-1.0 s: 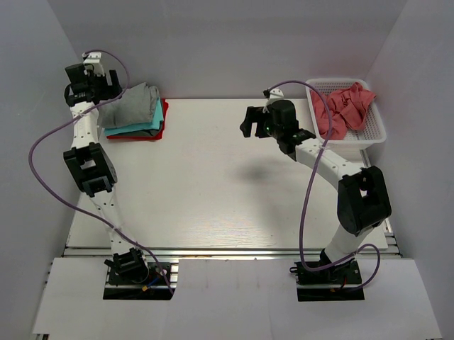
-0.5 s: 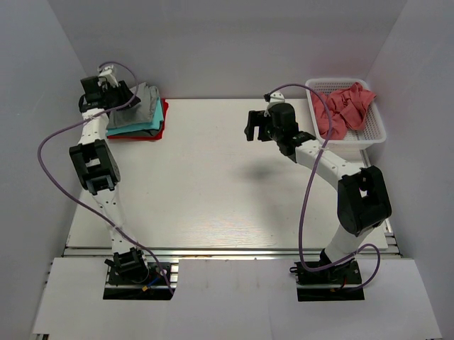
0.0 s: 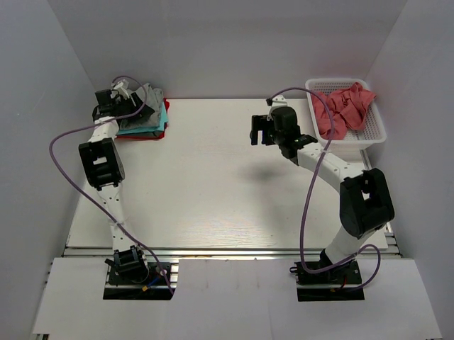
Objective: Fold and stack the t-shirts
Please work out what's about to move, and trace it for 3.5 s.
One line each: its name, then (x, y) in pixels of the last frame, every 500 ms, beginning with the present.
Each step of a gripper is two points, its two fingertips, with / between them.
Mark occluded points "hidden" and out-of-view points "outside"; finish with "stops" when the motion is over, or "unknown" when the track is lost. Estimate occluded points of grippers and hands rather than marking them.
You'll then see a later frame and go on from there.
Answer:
robot's left gripper: (147, 114)/(155, 111) (127, 85)/(143, 82) (126, 112)/(139, 106) (125, 110)/(138, 104) (129, 87)/(147, 84) (158, 107)/(166, 107) (156, 96)/(173, 95) (190, 132)/(210, 135)
robot's right gripper: (251, 135)/(271, 132) (251, 133)/(271, 129) (249, 133)/(269, 129) (249, 134)/(269, 131) (247, 136)/(266, 132) (249, 141)/(268, 138) (249, 141)/(269, 138) (261, 157)/(281, 157)

